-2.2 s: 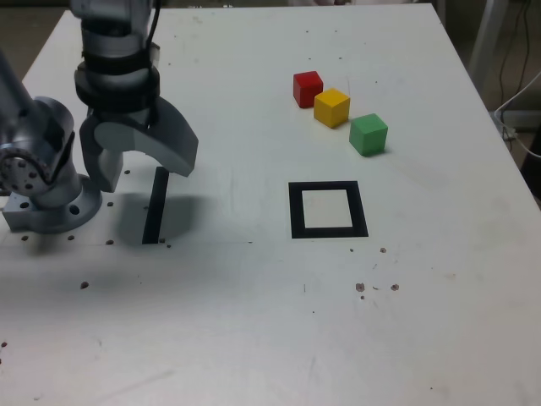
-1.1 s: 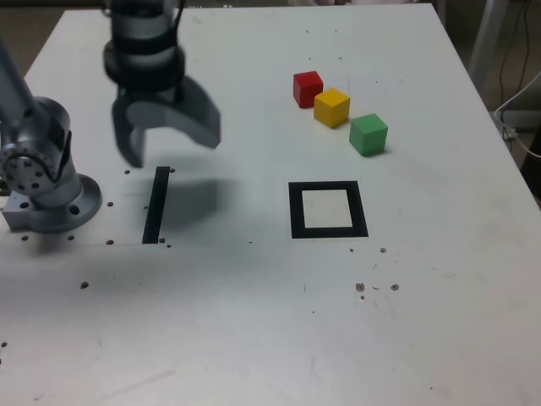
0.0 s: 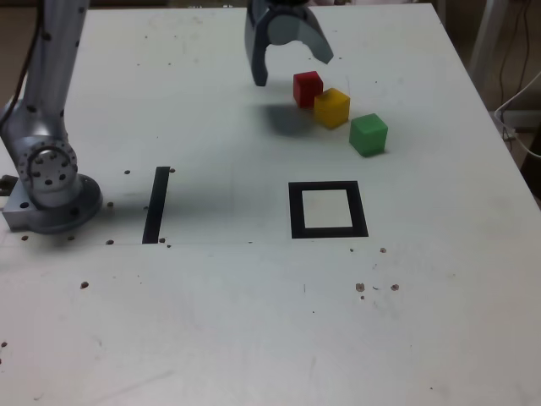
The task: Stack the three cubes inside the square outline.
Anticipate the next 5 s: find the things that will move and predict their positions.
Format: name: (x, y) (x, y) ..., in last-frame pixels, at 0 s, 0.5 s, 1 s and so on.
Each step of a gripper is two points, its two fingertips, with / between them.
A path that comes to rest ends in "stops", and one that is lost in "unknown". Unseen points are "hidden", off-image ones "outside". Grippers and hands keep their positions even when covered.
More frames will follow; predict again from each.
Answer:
red cube: (308, 90) (308, 90) (308, 90) (304, 90) (300, 91) (293, 83) (293, 116) (304, 149) (315, 181) (324, 192) (330, 195)
gripper: (322, 81)/(263, 79) (336, 88)/(283, 85) (326, 100)/(288, 96) (306, 101)/(290, 99) (305, 101)/(288, 99) (298, 89)/(280, 86) (301, 128)/(280, 124) (308, 178)/(286, 174) (323, 198)/(302, 194) (332, 206)/(310, 202) (381, 215)/(311, 203)

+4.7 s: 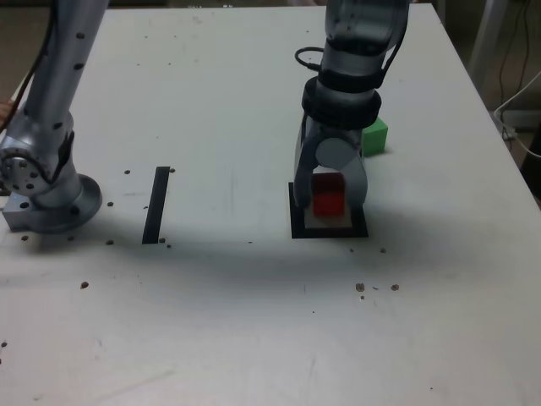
yellow cube: hidden hidden (331, 108) (331, 108) (331, 108) (331, 106) (331, 102) (331, 97) (330, 101) (328, 124) (329, 147)
gripper: (360, 210)/(314, 202) (378, 216)/(307, 203) (370, 138)/(301, 136) (356, 100)/(299, 104) (360, 108)/(309, 109) (350, 118)/(316, 117) (339, 119)/(323, 118) (339, 114)/(323, 113) (338, 103)/(319, 101) (335, 137)/(313, 133) (336, 159)/(314, 153)

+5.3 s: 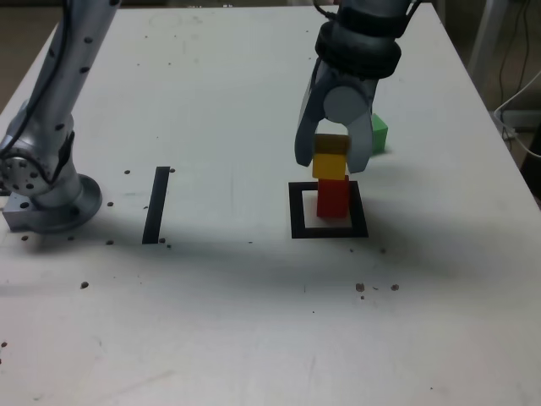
yellow cube: (330, 156) (334, 167) (336, 174) (340, 175) stops
green cube: (369, 134) (369, 134) (369, 134) (369, 134) (369, 134) (369, 134) (369, 134) (371, 134) (366, 133) (356, 124) (346, 115)
gripper: (338, 169)/(316, 162) (341, 180)/(319, 174) (368, 192)/(324, 180) (385, 200)/(313, 179) (396, 146)/(324, 135) (397, 125)/(335, 120) (399, 142)/(349, 137) (372, 140)/(354, 139) (370, 142)/(352, 140) (362, 117)/(343, 115) (353, 124)/(331, 120)

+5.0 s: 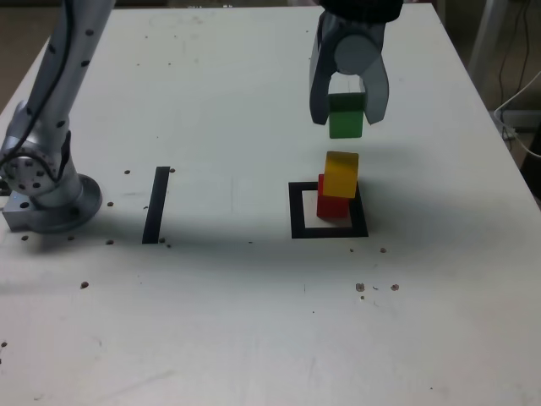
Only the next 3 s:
green cube: (346, 115) (343, 129) (341, 144) stops
gripper: (353, 124)/(331, 120) (350, 147)/(327, 142) (350, 153)/(325, 148) (390, 161)/(316, 144) (358, 125)/(280, 112) (276, 125)/(197, 117) (213, 165)/(138, 154)

